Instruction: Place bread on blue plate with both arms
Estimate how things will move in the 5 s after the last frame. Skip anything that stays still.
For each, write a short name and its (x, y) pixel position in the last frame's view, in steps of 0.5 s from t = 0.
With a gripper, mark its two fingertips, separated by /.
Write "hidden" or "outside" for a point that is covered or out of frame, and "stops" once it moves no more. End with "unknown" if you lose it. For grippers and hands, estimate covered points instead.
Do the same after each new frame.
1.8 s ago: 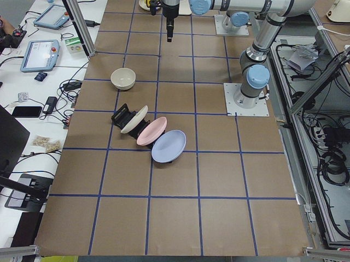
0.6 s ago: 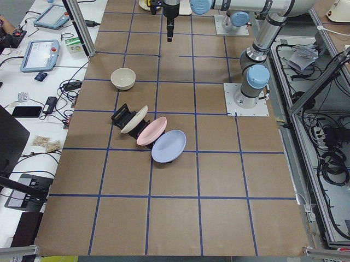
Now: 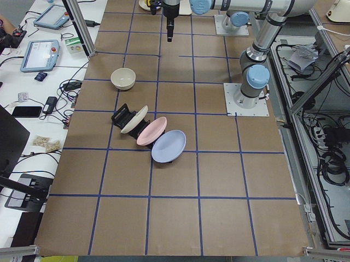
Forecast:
robot's left gripper: (170, 42)/(170, 31) (169, 43)/(169, 32) (169, 49)/(168, 38) (176, 68)/(176, 56) (181, 100)/(174, 86) (190, 139)/(179, 126) (200, 158)/(187, 147) (199, 160)/(185, 151) (199, 158)/(184, 149) (201, 158)/(186, 149) (195, 157)/(180, 147)

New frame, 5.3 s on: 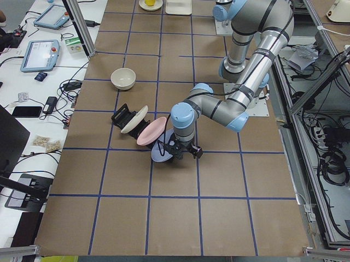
blue plate: (167, 145) (167, 145) (168, 146) (168, 146) (168, 146) (168, 147) (168, 147) (169, 147) (171, 142) (174, 132) (162, 93)
yellow ridged bread: hidden hidden hidden hidden (171, 1) (171, 3) (171, 6) (172, 9) (171, 11) stops
robot's left gripper: (195, 157)/(180, 147) (197, 154)/(182, 145) (196, 155)/(181, 145) (194, 157)/(180, 148) (193, 157)/(180, 149) (191, 157)/(179, 149) (186, 155)/(183, 153) (184, 154)/(184, 154) (191, 155)/(191, 155) (197, 143)/(197, 143) (171, 97)/(171, 97)
robot's right gripper: outside outside outside outside (172, 1)/(173, 0) (172, 5)/(172, 4) (173, 9)/(173, 8) (173, 11)/(173, 10) (173, 13)/(173, 13) stops

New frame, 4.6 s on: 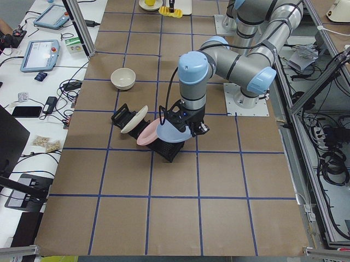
blue plate: (175, 130) (159, 82) (154, 60) (156, 55) (159, 50) (161, 51) stops
yellow ridged bread: (171, 12) (171, 12) (171, 12) (171, 12) (171, 13) (170, 14) (168, 17) (164, 27) (161, 36) (163, 44) (164, 51)
robot's left gripper: (193, 134)/(193, 134) (166, 87)/(166, 87) (154, 69)/(154, 69) (155, 65)/(155, 65) (164, 58)/(164, 58) (166, 61)/(166, 61) (165, 64)/(164, 60) (159, 57)/(154, 45) (161, 37)/(156, 26) (167, 33)/(161, 22) (165, 36)/(161, 25)
robot's right gripper: (173, 14)/(173, 14) (173, 15)/(173, 14) (173, 15)/(173, 14) (173, 15)/(173, 15) (173, 15)/(173, 15) (173, 16)/(173, 16) (170, 19)/(170, 18) (166, 23)/(166, 22) (163, 39)/(163, 39) (164, 49)/(164, 48) (166, 53)/(166, 52)

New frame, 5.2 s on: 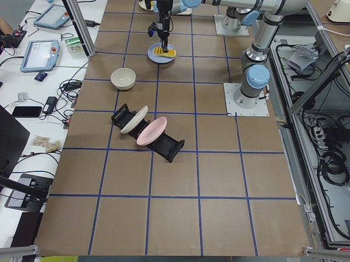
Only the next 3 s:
robot's right gripper: (166, 54)/(167, 53) (166, 57)/(167, 51) (161, 50)/(163, 42) (160, 25)/(164, 18) (172, 1)/outside outside outside

